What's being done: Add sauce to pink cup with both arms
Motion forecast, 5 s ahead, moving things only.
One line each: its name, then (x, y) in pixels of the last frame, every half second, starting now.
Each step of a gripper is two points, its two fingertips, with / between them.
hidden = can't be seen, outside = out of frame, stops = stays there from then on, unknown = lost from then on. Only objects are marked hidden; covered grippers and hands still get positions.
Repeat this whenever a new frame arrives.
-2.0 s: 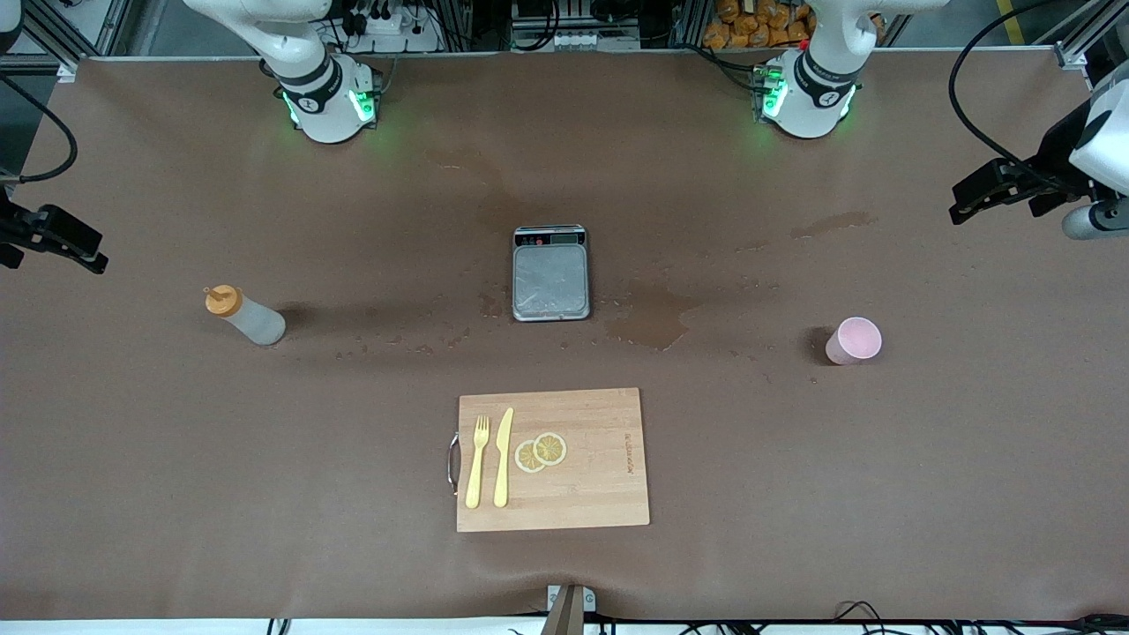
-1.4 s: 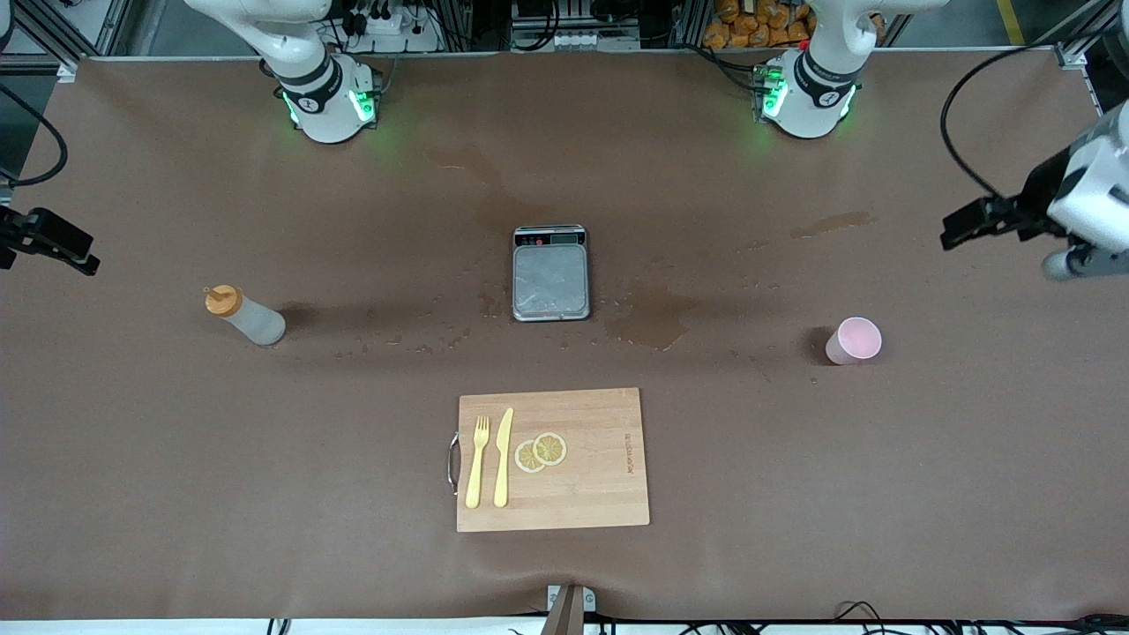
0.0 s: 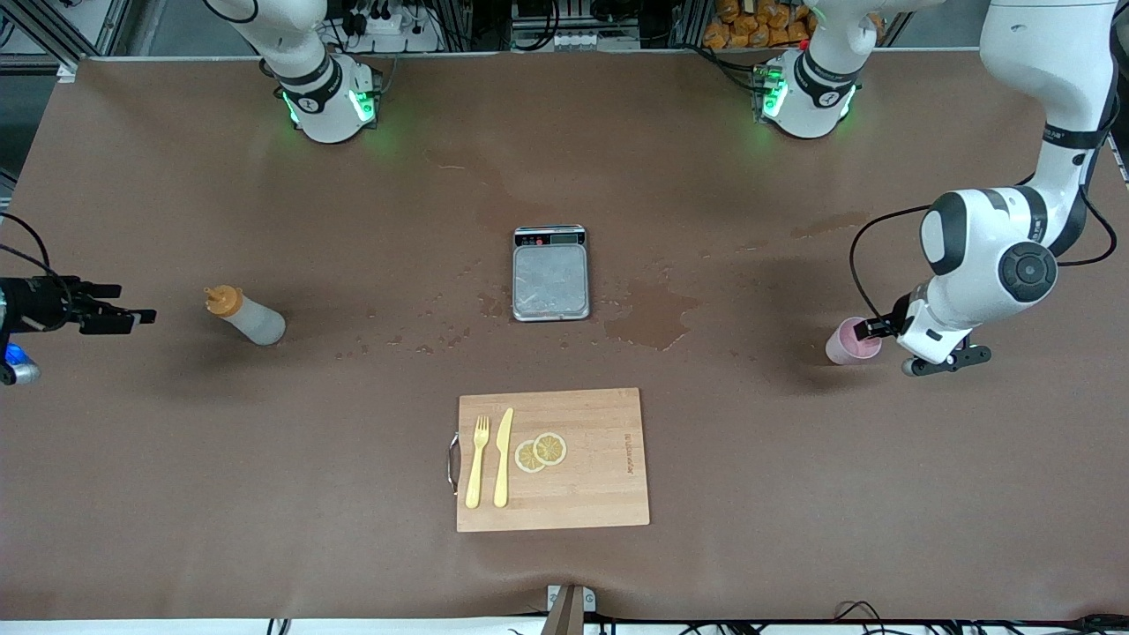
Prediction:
sauce bottle with orange cap: (247, 316) (247, 316) (247, 316) (247, 316) (247, 316) (250, 316) (260, 317) (273, 318) (289, 319) (317, 315) (354, 303)
pink cup: (854, 340) (854, 345) (770, 328) (682, 309) (593, 289) (565, 283) (553, 279) (549, 275) stops
robot's left gripper: (861, 336)/(895, 328) (874, 341)/(875, 341) (822, 352)/(823, 352) (684, 314)/(685, 313) (609, 286)/(610, 285) (584, 270)/(585, 270) (573, 277)/(574, 277) (566, 269)/(567, 269) (555, 276)/(584, 275) (637, 292)/(694, 278) (791, 314)/(852, 294)
robot's right gripper: (121, 292)/(154, 315) (181, 303)/(196, 337) (221, 308)/(234, 347) (235, 308)/(247, 347) (244, 305)/(256, 341) (251, 307)/(260, 331) (260, 310)/(266, 327) (260, 314)/(269, 332) (286, 310)/(298, 329) (304, 305)/(319, 325) (336, 292)/(350, 313)

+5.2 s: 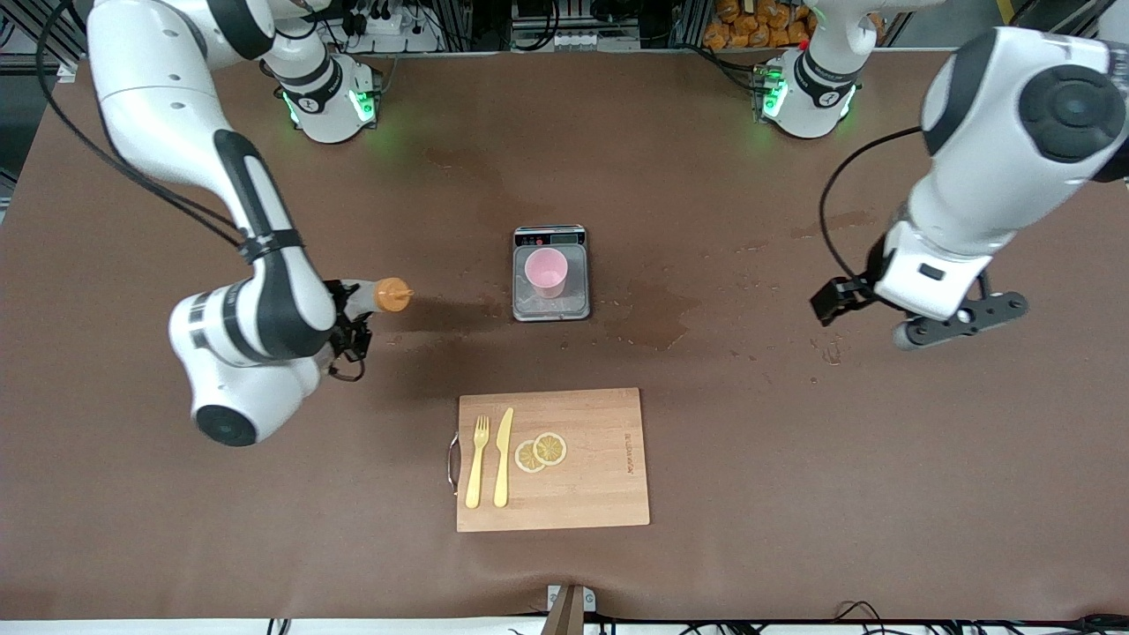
sauce bottle with orange cap: (367, 298) (402, 289) (429, 278) (452, 272) (474, 268) (482, 266) (485, 265) (486, 265) (444, 271) (373, 278) (293, 284)
robot's left gripper: (825, 319)/(887, 301) (894, 279)/(966, 264) (941, 265)/(1017, 253) (989, 218)/(1070, 211) (996, 196)/(1078, 190) (995, 192)/(1077, 187) (987, 194)/(1068, 189) (988, 194)/(1069, 189) (983, 197)/(1063, 193) (979, 203)/(1057, 199) (975, 202)/(1054, 199)
robot's right gripper: (354, 286)/(367, 308) (396, 274)/(405, 296) (413, 261)/(420, 284) (423, 248)/(427, 271) (432, 240)/(434, 263) (430, 237)/(430, 259) (430, 237)/(431, 259) (427, 239)/(427, 260) (415, 248)/(418, 269) (361, 264)/(374, 287) (278, 274)/(298, 295)

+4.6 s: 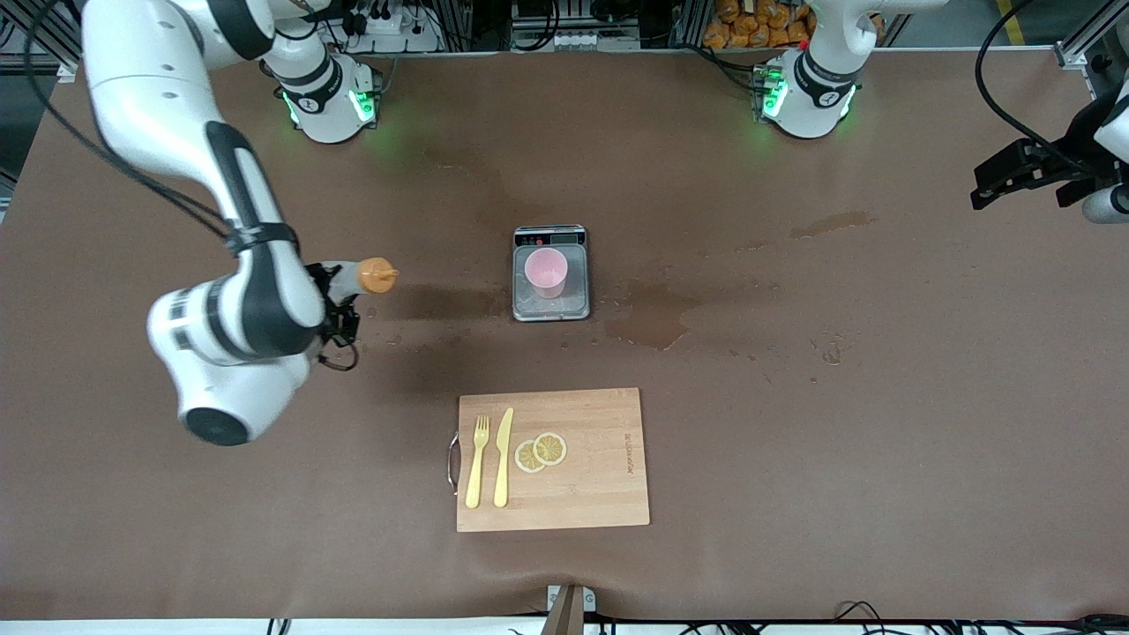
sauce bottle with orange cap: (353, 280) (272, 285) (243, 307) (243, 317) (243, 324) stops
robot's right gripper: (337, 267)/(353, 289) (261, 278)/(282, 297) (242, 303)/(259, 320) (245, 314)/(257, 330) (246, 320)/(257, 336) (239, 321)/(253, 343) (230, 317)/(251, 353) (212, 306)/(239, 341) (217, 302)/(250, 333) (235, 303)/(286, 326) (240, 313)/(294, 334)

